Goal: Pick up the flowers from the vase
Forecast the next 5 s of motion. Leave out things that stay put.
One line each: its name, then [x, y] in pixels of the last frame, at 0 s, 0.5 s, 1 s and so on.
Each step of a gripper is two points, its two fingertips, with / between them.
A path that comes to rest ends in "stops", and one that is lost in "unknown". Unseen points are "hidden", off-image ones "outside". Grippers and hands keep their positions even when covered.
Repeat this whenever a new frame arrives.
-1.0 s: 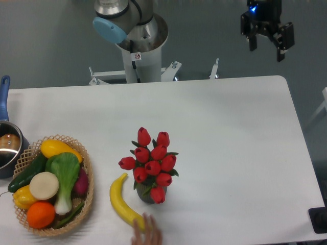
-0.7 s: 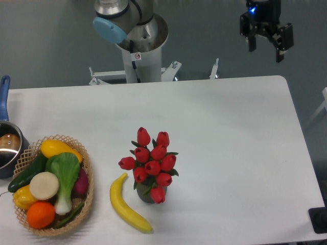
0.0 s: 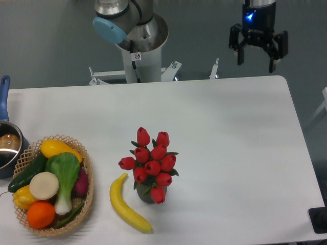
gripper: [271, 70]/[242, 64] [256, 87]/[224, 81] [223, 126]/[193, 114] [191, 150]/[164, 131] [177, 162]/[152, 140] [170, 168]/[146, 145] [168, 175]/[144, 151] [163, 184]/[140, 160] [162, 186]/[140, 161] [156, 182]/[143, 168] [155, 181]/[144, 168]

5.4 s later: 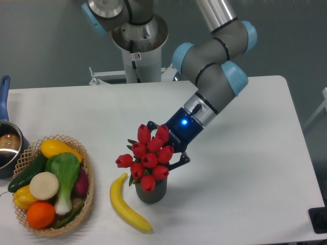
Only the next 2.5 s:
red tulip bouquet: [148, 160] [145, 145] [148, 133] [186, 115] [233, 96] [279, 83]
gripper: [149, 174]/[137, 161] [146, 163]/[133, 150] [149, 155]/[135, 141] [159, 147]/[141, 133] [203, 120]/[182, 108] [281, 110]/[258, 104]

